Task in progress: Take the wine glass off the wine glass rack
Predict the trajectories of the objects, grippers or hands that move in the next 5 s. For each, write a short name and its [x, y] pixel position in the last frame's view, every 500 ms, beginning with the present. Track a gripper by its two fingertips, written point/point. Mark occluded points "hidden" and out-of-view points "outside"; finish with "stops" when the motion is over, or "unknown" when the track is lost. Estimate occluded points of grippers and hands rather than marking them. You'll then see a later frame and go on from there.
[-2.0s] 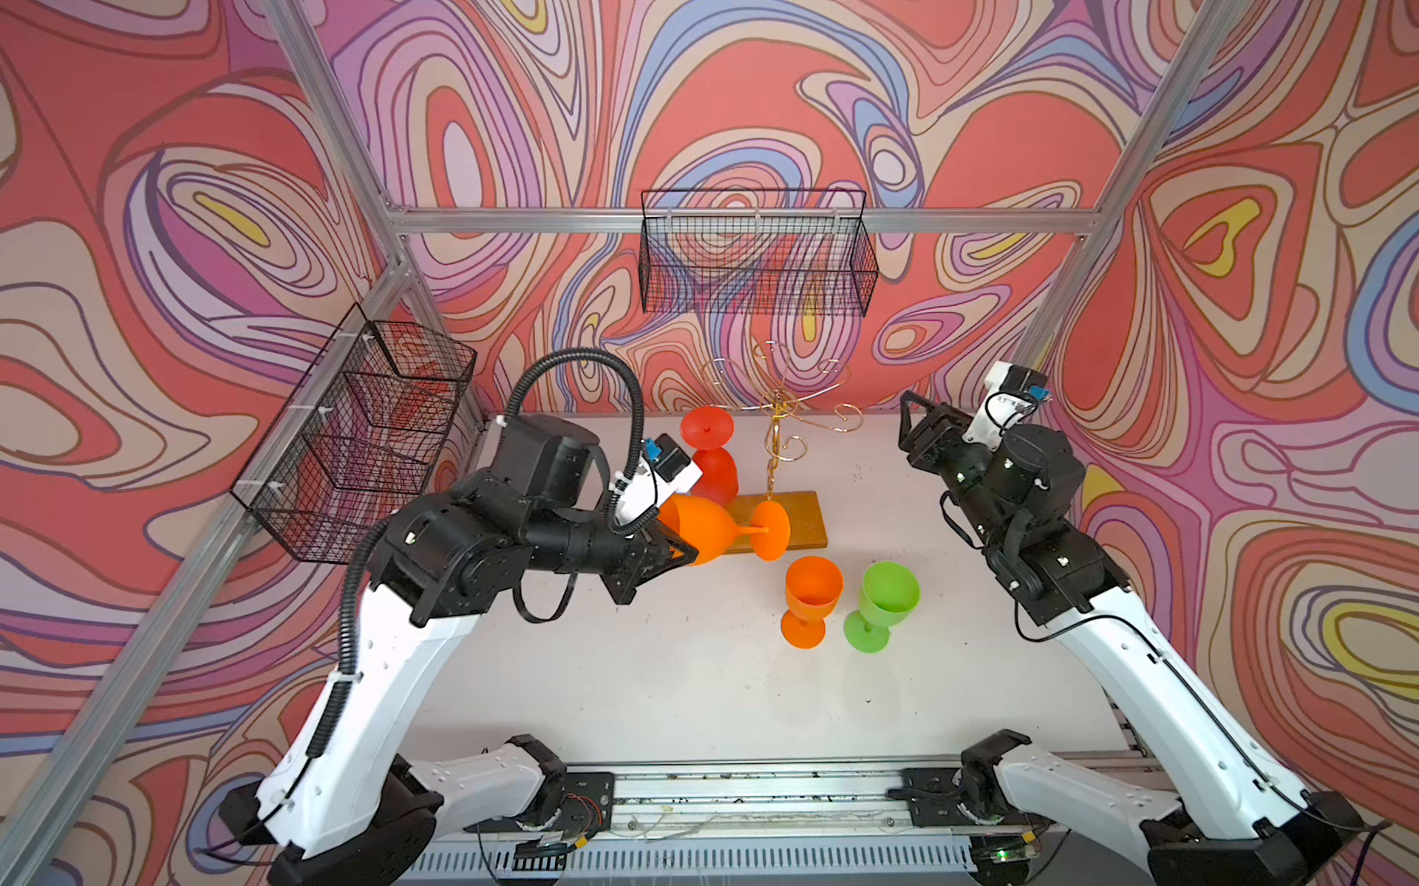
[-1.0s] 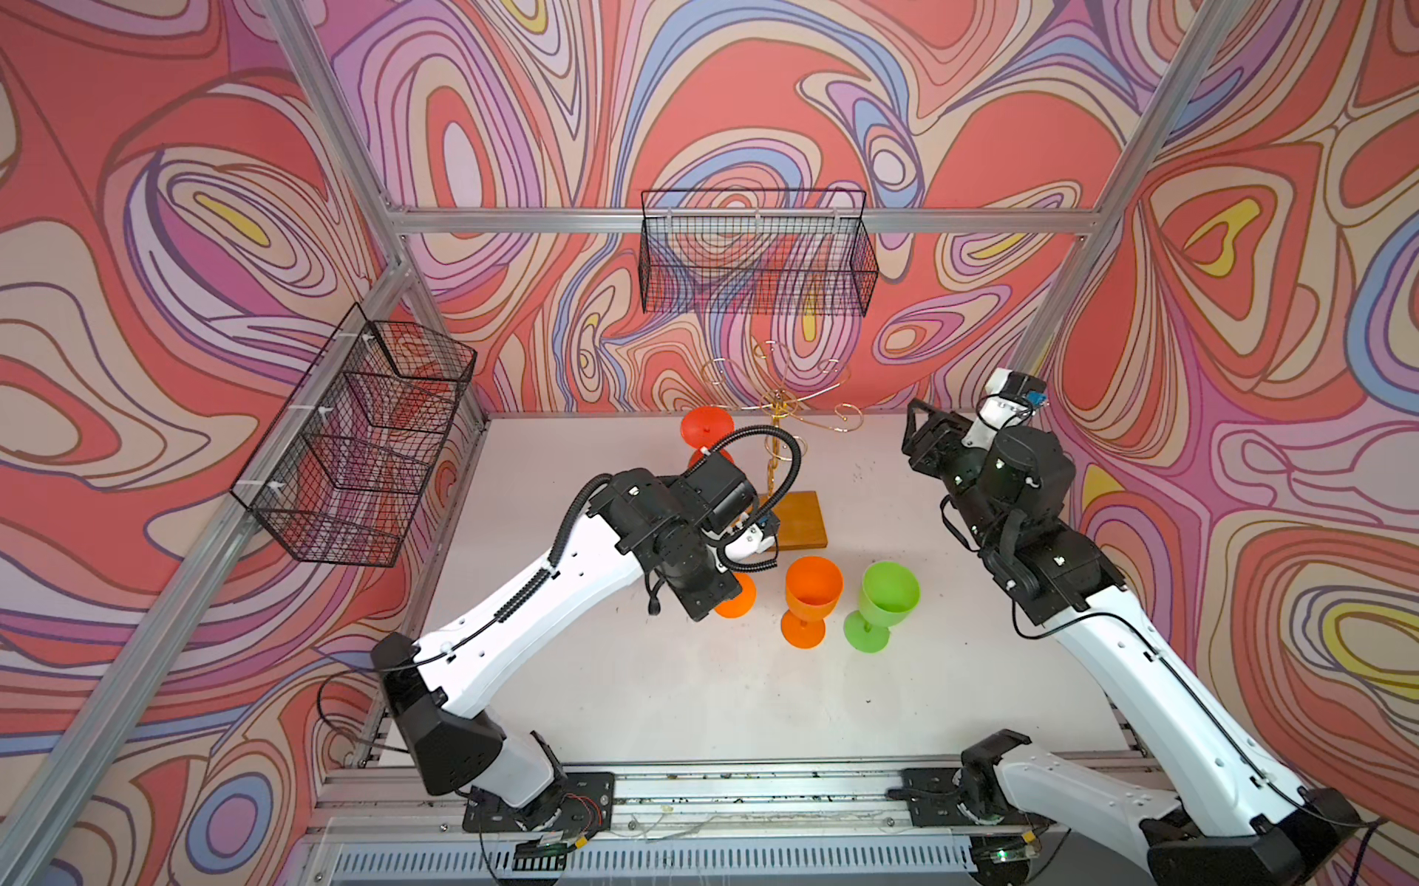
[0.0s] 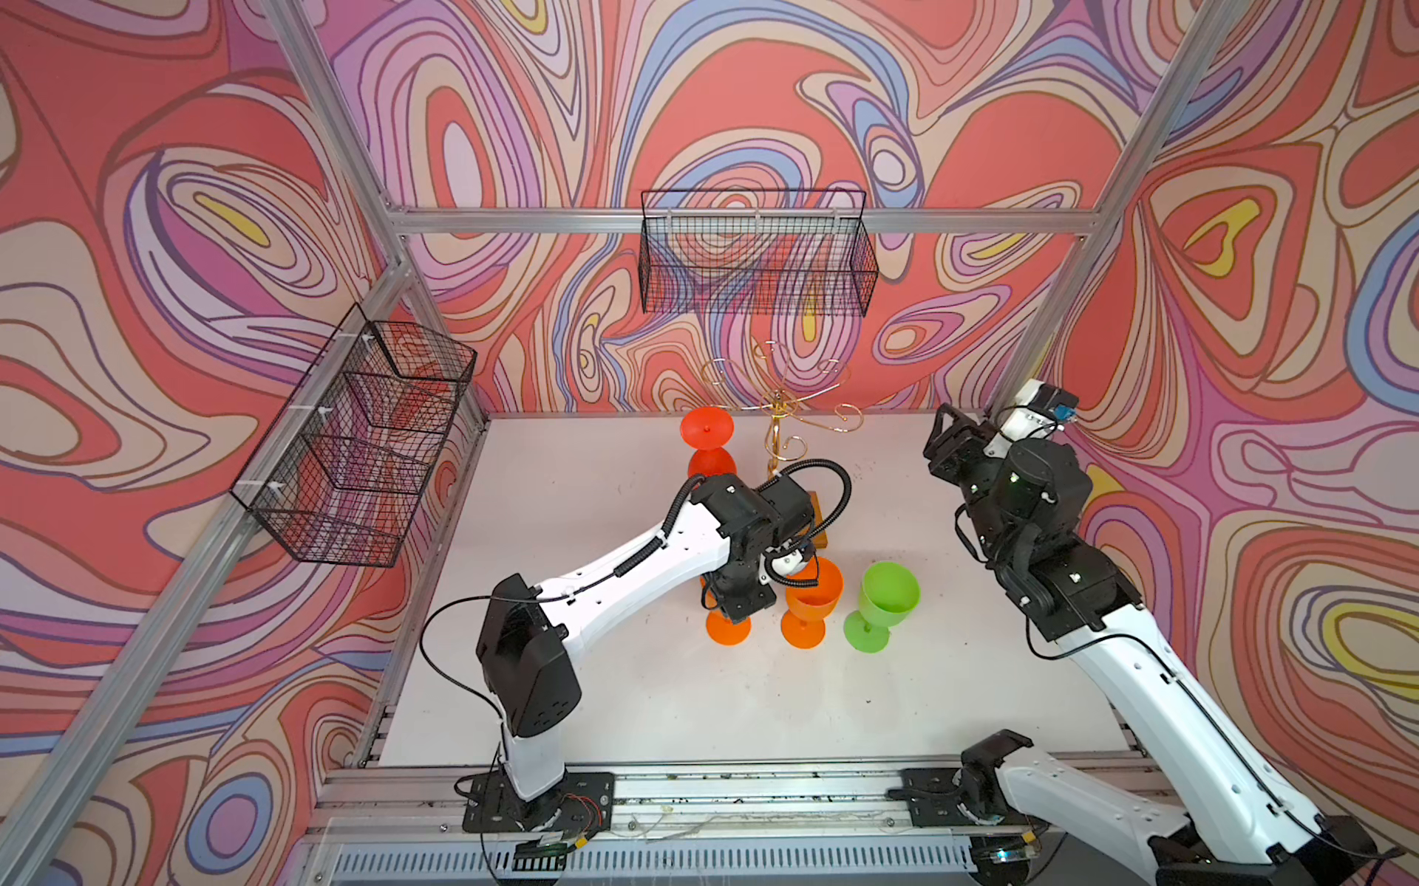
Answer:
robot's left gripper: [733, 601]/[739, 613] [732, 581]/[752, 616] [702, 514]/[739, 563] [583, 461]/[653, 495] [571, 439]/[644, 459] [575, 435]/[645, 452] [565, 436]/[625, 447] [632, 434]/[657, 430] [661, 427]/[667, 416] [665, 430]/[669, 417] [673, 429]/[675, 418]
robot's right gripper: [942, 407]/[978, 424] [941, 407]/[977, 424] [926, 408]/[961, 423] [861, 387]/[883, 396] [767, 409]/[782, 416] [726, 421]/[746, 420] [686, 449]/[717, 426] [770, 409]/[811, 393] [799, 416]/[842, 404] [810, 414]/[854, 404] [813, 413]/[858, 403]

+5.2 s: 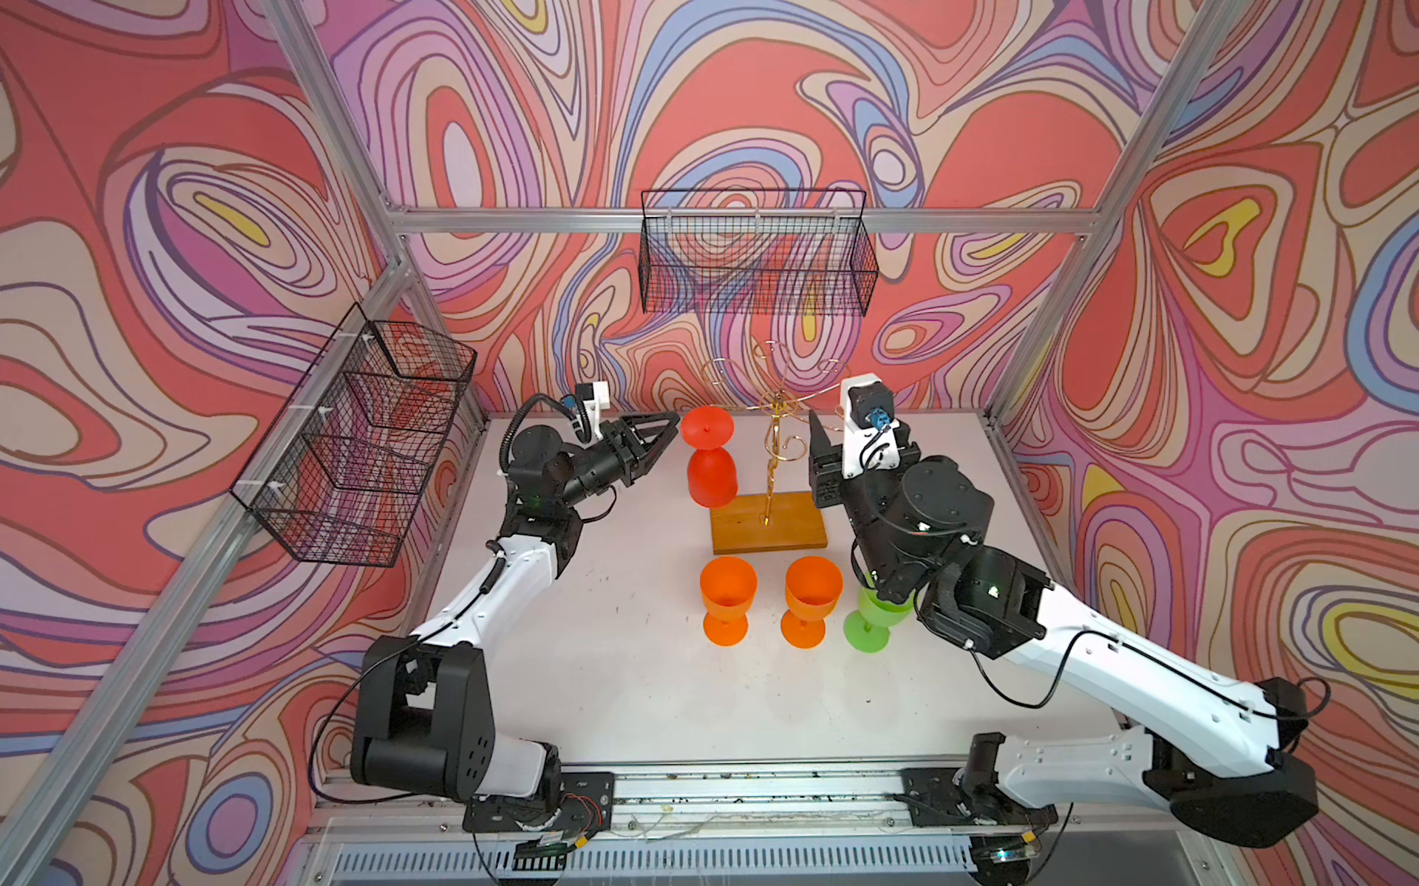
red wine glass: [709, 459] [712, 459] [713, 459] [712, 461] [712, 458] [715, 446] [715, 435] [710, 435] [706, 427] [714, 424] [731, 421]
robot's left gripper: [675, 429]/[677, 418] [681, 428]/[682, 419] [687, 433]/[689, 424] [696, 438]/[698, 431] [697, 437]/[698, 435] [698, 436]/[698, 435] [697, 422]/[697, 421] [694, 427]/[694, 426] [691, 412]/[691, 410] [694, 408]/[695, 407] [717, 408]/[717, 407]

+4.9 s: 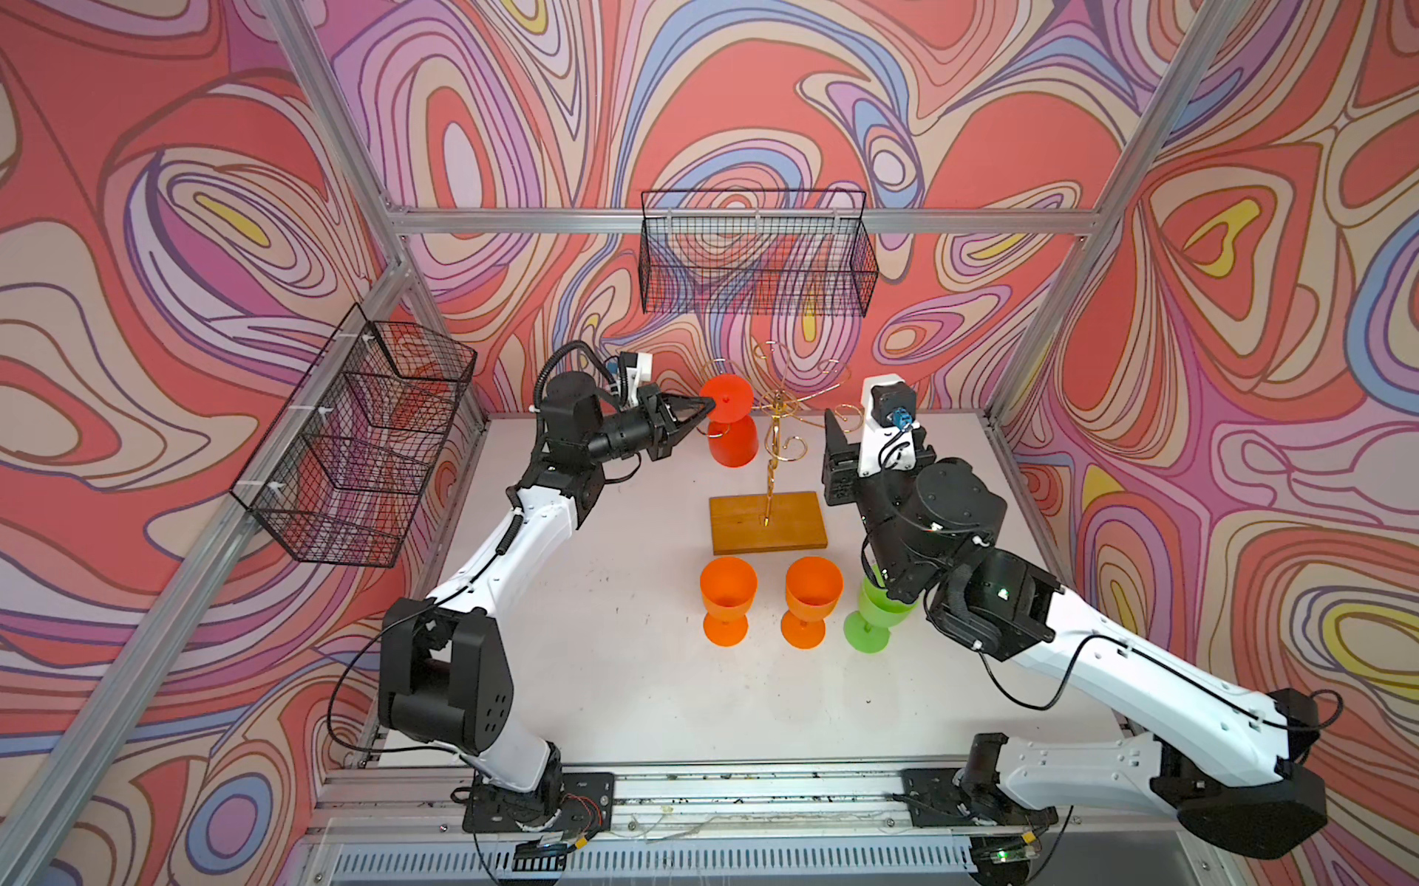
red wine glass: [730, 421] [736, 423] [741, 436] [731, 451] [726, 452] [728, 409] [726, 366] [727, 352] stops
robot's left gripper: [713, 406]/[713, 405] [719, 409]/[719, 408] [721, 423]/[721, 422] [712, 447]/[713, 446] [698, 456]/[698, 455] [690, 426]/[690, 426] [670, 380]/[669, 380] [673, 368]/[672, 368] stops
robot's right gripper: [829, 412]/[873, 404] [829, 411]/[874, 404] [829, 412]/[874, 406] [828, 414]/[872, 407] [836, 411]/[876, 405] [825, 412]/[862, 399] [841, 376]/[854, 373] [823, 373]/[813, 367] [819, 360]/[807, 352] [789, 359]/[780, 351] [782, 356]/[774, 350]

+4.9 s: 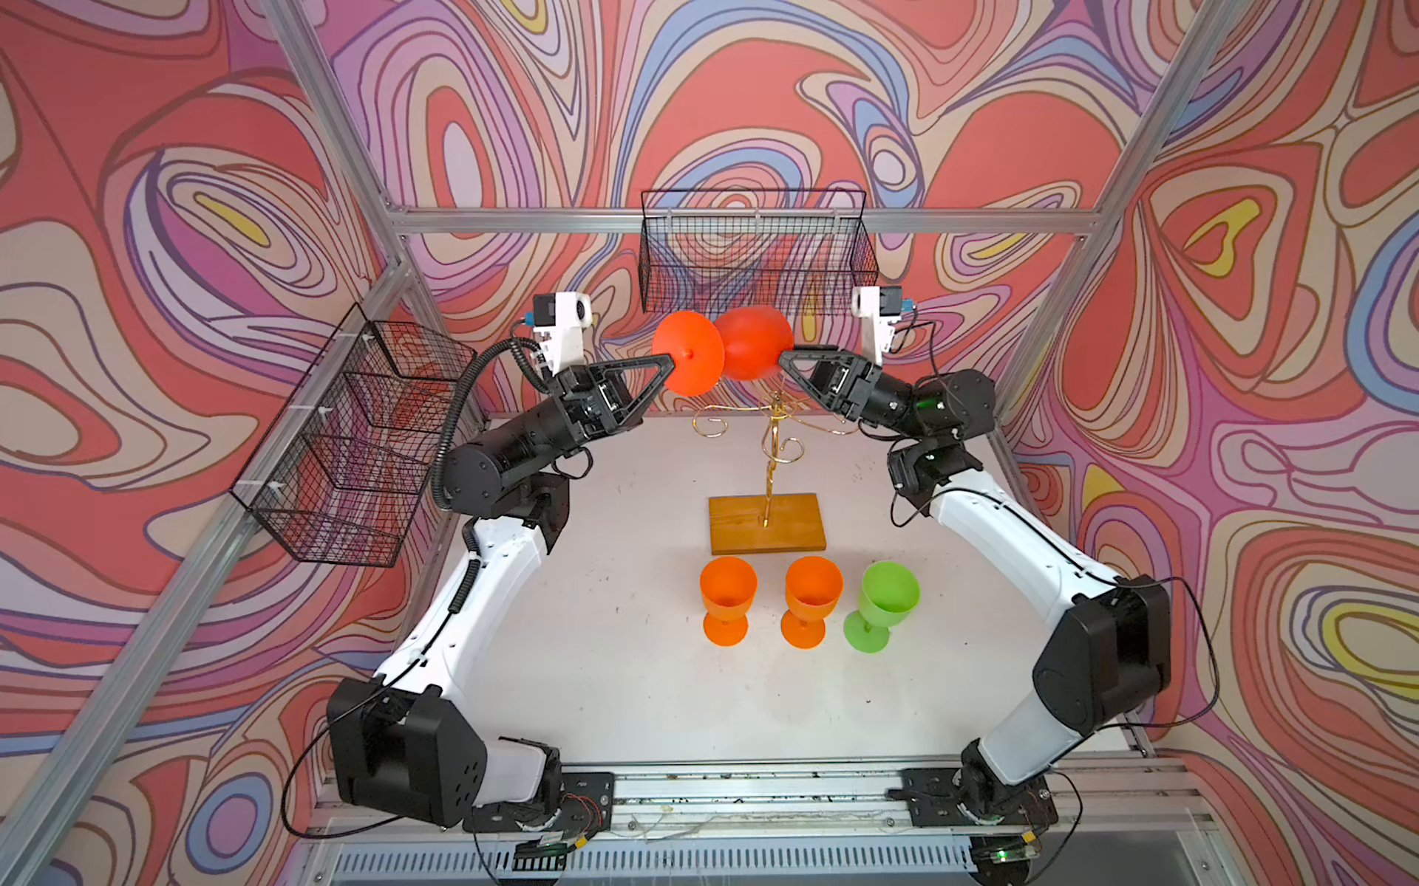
red wine glass: [727, 348] [729, 348] [734, 348] [736, 343] [734, 352] [738, 341] [758, 309] [725, 360] [697, 431] [670, 507] [661, 565]
robot's left gripper: [675, 364]/[674, 364] [672, 361]/[670, 361] [672, 361]/[671, 361] [663, 345]/[662, 345] [685, 354]/[658, 353] [688, 387]/[664, 387] [648, 433]/[661, 464] [591, 454]/[635, 478] [547, 459]/[599, 479] [519, 454]/[574, 466] [514, 457]/[569, 467]
robot's right gripper: [781, 356]/[773, 350] [790, 367]/[778, 357] [780, 373]/[770, 365] [786, 371]/[784, 369] [774, 378]/[774, 378] [774, 366]/[774, 366] [795, 330]/[795, 330] [751, 378]/[751, 378] [712, 445]/[712, 445] [681, 524]/[681, 524] [670, 577]/[670, 577]

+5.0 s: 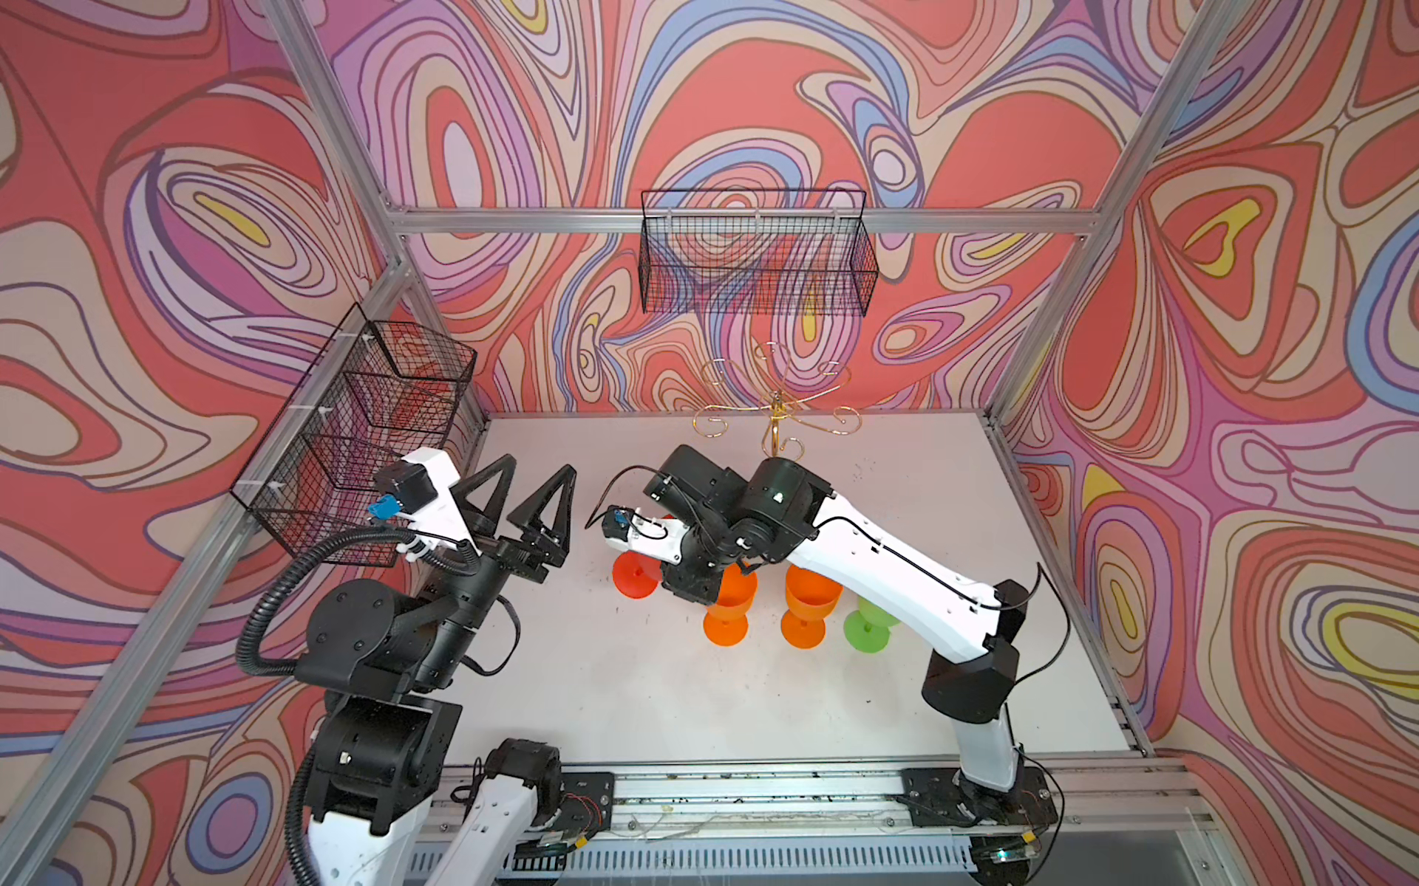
red wine glass: [661, 565] [659, 589] [660, 603] stops
robot's left gripper: [514, 457]/[569, 467] [507, 460]/[561, 470] [510, 458]/[563, 468] [511, 458]/[565, 468] [515, 457]/[568, 467] [517, 457]/[569, 468] [519, 458]/[571, 469] [523, 454]/[578, 464] [518, 454]/[581, 453] [538, 474]/[598, 470] [533, 508]/[585, 504]
robot's right gripper: [670, 577]/[670, 577] [668, 603]/[668, 603] [669, 619]/[669, 619] [670, 630]/[670, 630] [671, 629]/[672, 623] [670, 632]/[675, 607] [663, 622]/[670, 589] [681, 571]/[695, 533] [798, 463]/[848, 432] [899, 436]/[953, 431] [946, 437]/[994, 444]

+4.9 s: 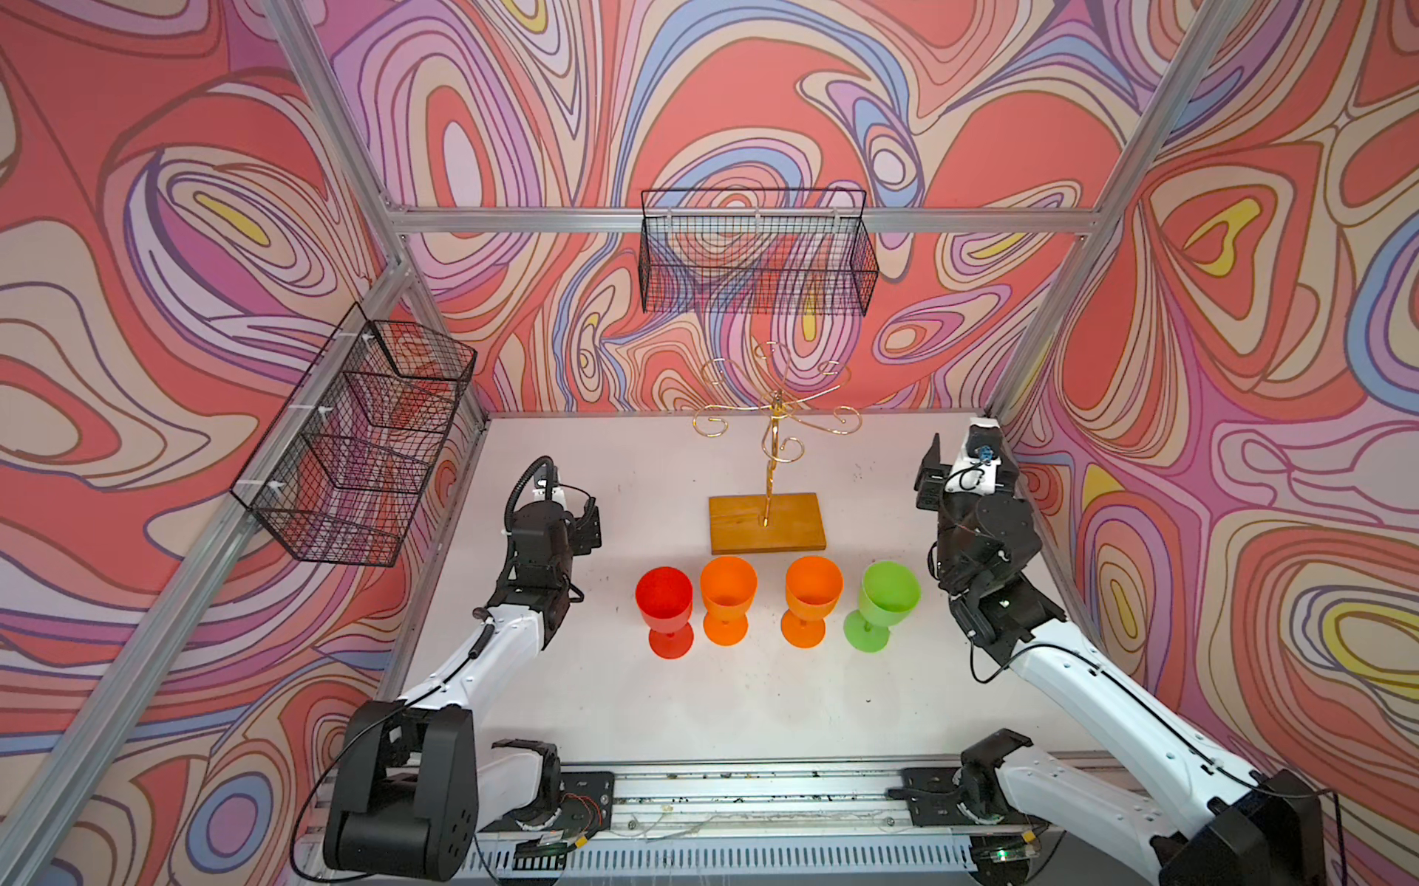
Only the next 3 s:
robot's left gripper: [532, 508]/[586, 504] [530, 513]/[581, 508] [536, 537]/[586, 531] stops
robot's right gripper: [936, 437]/[985, 442] [943, 458]/[984, 469] [923, 478]/[960, 488] [921, 489]/[957, 496] [915, 514]/[950, 521] [904, 519]/[955, 527] [902, 513]/[954, 521]

